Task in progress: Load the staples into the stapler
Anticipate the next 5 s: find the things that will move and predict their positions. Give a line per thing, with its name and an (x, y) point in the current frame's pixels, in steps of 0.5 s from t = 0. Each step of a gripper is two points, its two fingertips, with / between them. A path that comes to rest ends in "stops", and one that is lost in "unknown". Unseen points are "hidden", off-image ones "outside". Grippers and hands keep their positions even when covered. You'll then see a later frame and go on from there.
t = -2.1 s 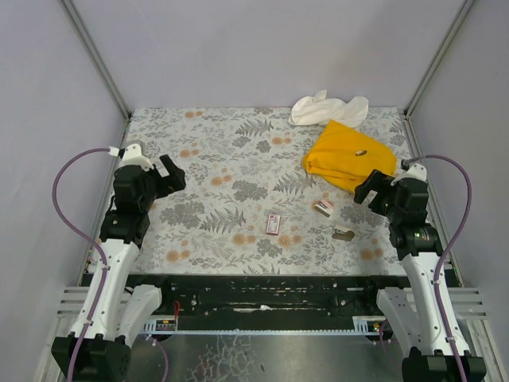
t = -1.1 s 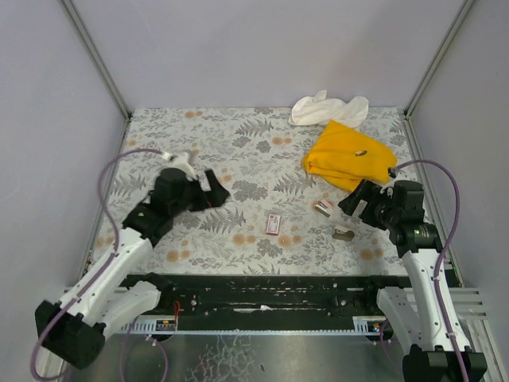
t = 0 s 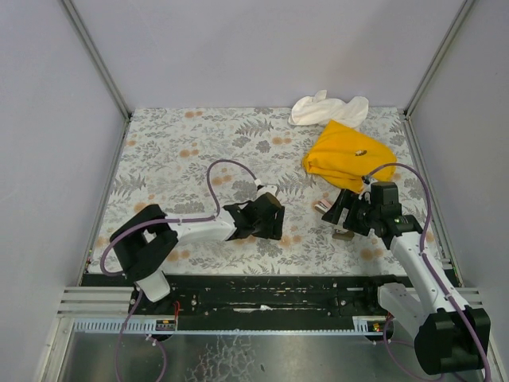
robot's left gripper: (264, 230)/(280, 233) (271, 225)/(282, 228) (270, 226)/(280, 231) (269, 251)/(279, 263) (275, 250)/(283, 260) (276, 250)/(283, 259) (277, 250)/(283, 259) (277, 250)/(283, 259) (277, 250)/(283, 259) (270, 243)/(285, 260) (272, 240)/(288, 257)
robot's right gripper: (323, 217)/(342, 225) (323, 219)/(343, 226) (324, 222)/(345, 229) (311, 230)/(326, 234) (305, 241)/(314, 243) (301, 243)/(307, 244) (299, 244)/(303, 245) (296, 246)/(299, 247) stops

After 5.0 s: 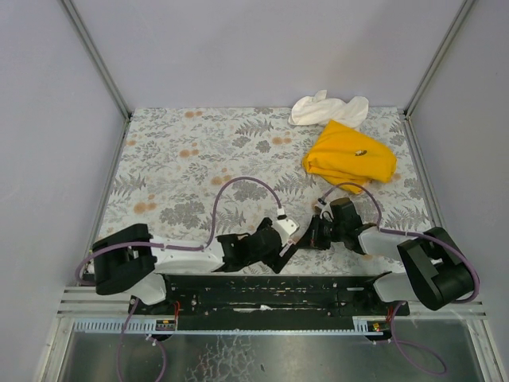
robot's left gripper: (271, 241)/(287, 258) (277, 244)/(286, 256) (279, 246)/(286, 256) (279, 246)/(286, 256) (279, 247)/(285, 255) (276, 247)/(282, 255) (273, 247)/(279, 255) (272, 248)/(278, 257) (267, 245)/(279, 260) (266, 229)/(290, 248) (228, 178)/(255, 182)
robot's right gripper: (296, 246)/(296, 246) (297, 246)/(300, 247) (296, 241)/(299, 242) (297, 242)/(297, 242) (299, 241)/(299, 241) (301, 239)/(301, 239) (303, 238)/(303, 238) (306, 238)/(306, 238) (307, 238)/(311, 238) (311, 219)/(333, 220) (321, 214)/(347, 216)

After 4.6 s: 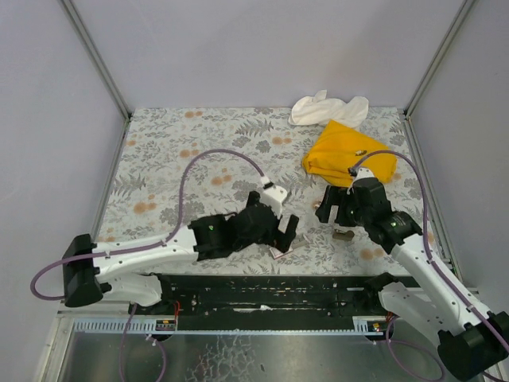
pink and white stapler: (324, 208) (324, 208) (321, 209) (316, 209) (314, 210) (313, 211) (308, 213) (303, 215) (297, 216) stops
robot's left gripper: (268, 217)/(294, 233) (212, 170)/(239, 171) (199, 179)/(225, 178) (199, 180)/(224, 179) (198, 181)/(223, 179) (198, 182)/(224, 180) (209, 187)/(233, 185) (267, 205)/(286, 206) (286, 206)/(301, 206) (297, 213)/(305, 213) (298, 214)/(303, 215)
robot's right gripper: (318, 212)/(343, 214) (317, 215)/(343, 216) (309, 206)/(332, 204) (304, 210)/(324, 208) (304, 211)/(321, 209) (308, 215)/(318, 213) (307, 207)/(314, 206) (294, 213)/(300, 210) (294, 220)/(299, 216) (295, 223)/(300, 219) (296, 223)/(301, 220)

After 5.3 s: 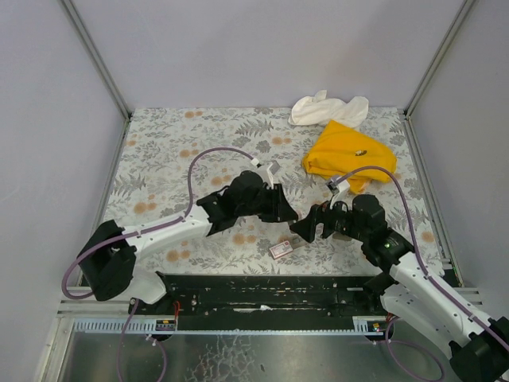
pink and white stapler: (295, 219) (280, 224) (279, 241) (279, 241) (279, 241) (279, 237) (280, 233) (279, 225) (278, 219) (272, 231) (270, 236)
robot's left gripper: (292, 214)/(297, 214) (277, 216)/(280, 219) (277, 233)/(278, 236) (277, 232)/(278, 236) (278, 231)/(279, 234) (275, 230)/(276, 233) (269, 230)/(270, 234) (255, 229)/(261, 238) (245, 210)/(258, 226) (269, 220)/(276, 240) (275, 226)/(278, 240)
robot's right gripper: (291, 226)/(307, 215) (288, 227)/(299, 218) (285, 231)/(287, 223) (283, 233)/(283, 226) (279, 235)/(278, 233) (282, 233)/(282, 230) (288, 224)/(289, 221) (293, 217)/(295, 214) (289, 214)/(291, 210) (282, 225)/(283, 221) (282, 228)/(282, 224)

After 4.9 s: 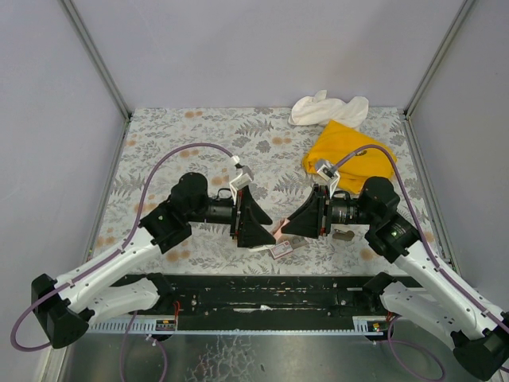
pink and white stapler: (270, 236) (270, 236) (267, 228) (241, 208) (226, 197) (222, 197) (220, 204) (220, 209) stops
robot's left gripper: (275, 224)/(278, 241) (279, 233)/(280, 238) (276, 228)/(278, 232) (245, 204)/(251, 206) (216, 196)/(222, 195) (218, 196)/(223, 195) (217, 201)/(223, 201) (210, 202)/(230, 199) (250, 204)/(275, 212) (313, 224)/(328, 244) (333, 223)/(344, 246)
robot's right gripper: (282, 228)/(282, 224) (282, 229)/(282, 225) (282, 229)/(285, 217) (288, 219)/(303, 207) (305, 218)/(327, 213) (309, 222)/(332, 217) (308, 224)/(332, 220) (310, 223)/(334, 220) (324, 207)/(351, 208) (350, 203)/(375, 216) (348, 207)/(371, 221)

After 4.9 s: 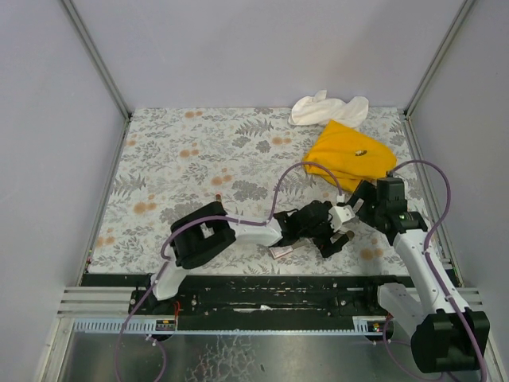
small brown stapler: (343, 235) (343, 235) hidden hidden (343, 235) (343, 235) hidden hidden (338, 228) (319, 213) (289, 207)
robot's left gripper: (329, 225)/(340, 247) (343, 224)/(350, 242) (336, 234)/(341, 246) (328, 235)/(336, 250) (331, 222)/(343, 243) (335, 218)/(345, 240) (331, 224)/(339, 243) (332, 231)/(336, 239) (327, 230)/(331, 237) (312, 208)/(317, 214) (279, 213)/(285, 218)
robot's right gripper: (346, 206)/(369, 219) (361, 207)/(384, 222) (354, 212)/(377, 227) (353, 213)/(376, 228) (352, 213)/(375, 228) (353, 218)/(376, 234) (356, 222)/(378, 239) (359, 218)/(380, 236) (353, 218)/(375, 235) (336, 217)/(355, 229) (312, 211)/(324, 218)

